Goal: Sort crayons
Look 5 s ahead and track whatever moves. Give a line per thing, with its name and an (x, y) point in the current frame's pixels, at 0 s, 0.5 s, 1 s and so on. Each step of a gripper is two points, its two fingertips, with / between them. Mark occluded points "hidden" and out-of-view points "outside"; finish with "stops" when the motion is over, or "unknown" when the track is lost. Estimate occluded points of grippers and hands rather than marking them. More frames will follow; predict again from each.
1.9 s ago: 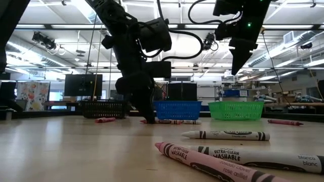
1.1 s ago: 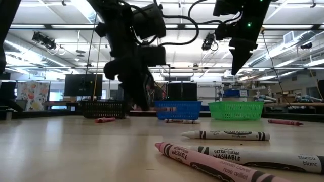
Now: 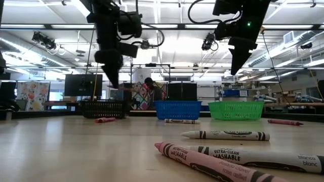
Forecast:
pink crayon: (123, 88) (120, 94) (117, 99) (114, 104) hidden hidden hidden hidden hidden hidden hidden
robot's left gripper: (117, 88)/(117, 88) (108, 91)/(108, 91) (110, 92)/(110, 92) (108, 104)/(108, 104) (104, 105)/(105, 106) (102, 90)/(103, 90) (89, 78)/(90, 77) (51, 66)/(51, 64) outside outside outside

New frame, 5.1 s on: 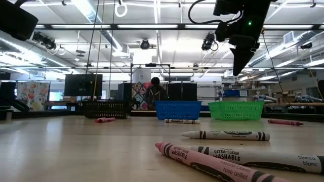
white crayon: hidden hidden hidden hidden hidden hidden hidden hidden hidden (2, 111) (84, 93)
robot's left gripper: outside outside outside outside outside outside outside outside outside outside (77, 99)/(77, 98)
robot's right gripper: (235, 75)/(236, 74) (235, 75)/(236, 74) (233, 74)/(234, 74) (233, 74)/(234, 74) (233, 74)/(234, 74) (233, 74)/(234, 74) (233, 74)/(234, 74) (233, 74)/(234, 74) (233, 74)/(234, 74) (226, 62)/(225, 65) (213, 39)/(211, 44)

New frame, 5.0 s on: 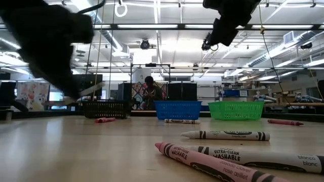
white crayon: (84, 93) (135, 59) (168, 36) (172, 30) (176, 24) (178, 23) (179, 24) (179, 27) (195, 60) (218, 86) (227, 94)
robot's left gripper: (77, 99)/(77, 98) (151, 60)/(152, 59) (172, 31)/(173, 29) (177, 24)/(177, 23) (178, 24)/(179, 22) (179, 25)/(180, 24) (180, 25)/(180, 24) (178, 25)/(180, 21) (163, 35)/(165, 30) (156, 48)/(157, 43) (151, 54)/(153, 50)
robot's right gripper: (213, 39)/(211, 44) (211, 36)/(208, 39) (195, 30)/(193, 34) (186, 19)/(185, 24) (180, 6)/(179, 14) (178, 8)/(177, 15) (177, 10)/(177, 12) (177, 14)/(177, 16) (190, 50)/(191, 50) (211, 79)/(212, 78) (221, 89)/(221, 88)

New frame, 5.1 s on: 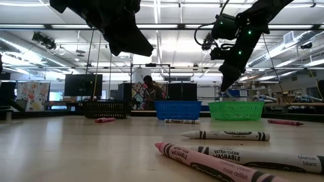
white crayon: (229, 95) (236, 100) hidden hidden hidden hidden hidden hidden hidden hidden hidden
red crayon: (285, 122) (285, 122) (285, 122) (285, 122) (285, 122) (285, 122) (285, 122) (281, 122) (274, 118) (244, 97) (212, 66)
robot's left gripper: (151, 54)/(153, 50) (151, 55)/(152, 51) (150, 56)/(151, 52) (141, 66)/(143, 63) (139, 69)/(140, 66) (136, 70)/(138, 68) (136, 71)/(137, 68) (136, 71)/(137, 68) (136, 71)/(138, 68) (142, 67)/(145, 64) (153, 56)/(156, 51)
robot's right gripper: (222, 90)/(223, 90) (231, 95)/(232, 94) (231, 95)/(232, 94) (228, 93)/(228, 91) (256, 99)/(258, 99) (282, 117)/(284, 117) (281, 124)/(284, 123) (276, 123)/(277, 123) (273, 120)/(274, 120) (243, 96)/(243, 97) (210, 64)/(210, 65)

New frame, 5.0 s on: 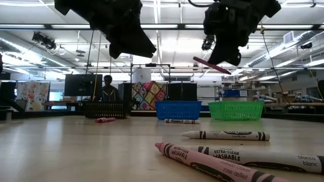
red crayon: (212, 66) (194, 38) (190, 31) (182, 22) (181, 21) (180, 25) (176, 42) (166, 66) (169, 82) (173, 95) (168, 102)
robot's left gripper: (153, 56)/(156, 51) (166, 47)/(169, 39) (175, 28)/(178, 17) (177, 18)/(180, 6) (178, 14)/(180, 8) (179, 14)/(179, 13) (177, 27)/(178, 26) (168, 56)/(168, 55) (171, 73)/(171, 72) (176, 89)/(177, 88) (167, 96)/(167, 96)
robot's right gripper: (210, 64)/(210, 65) (193, 36)/(193, 36) (188, 28)/(188, 29) (180, 19)/(180, 20) (179, 16)/(179, 17) (178, 18)/(178, 18) (185, 23)/(184, 29) (198, 26)/(197, 33) (199, 24)/(198, 31) (200, 25)/(199, 33) (202, 28)/(200, 35)

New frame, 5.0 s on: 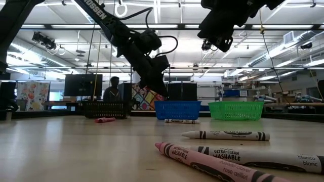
robot's left gripper: (167, 96)/(167, 96) (170, 93)/(172, 92) (177, 83)/(179, 82) (153, 80)/(153, 79) (136, 72)/(135, 71) (125, 85)/(124, 84) (150, 73)/(153, 68) (143, 65)/(145, 59) (113, 73)/(112, 68) (108, 75)/(106, 71) (108, 75)/(106, 71)
robot's right gripper: (202, 28)/(200, 35) (200, 30)/(199, 36) (210, 40)/(208, 46) (208, 55)/(207, 59) (199, 95)/(198, 96) (211, 89)/(209, 92) (220, 76)/(216, 80) (210, 23)/(207, 33) (201, 41)/(198, 48) (218, 78)/(215, 81) (231, 100)/(228, 101)

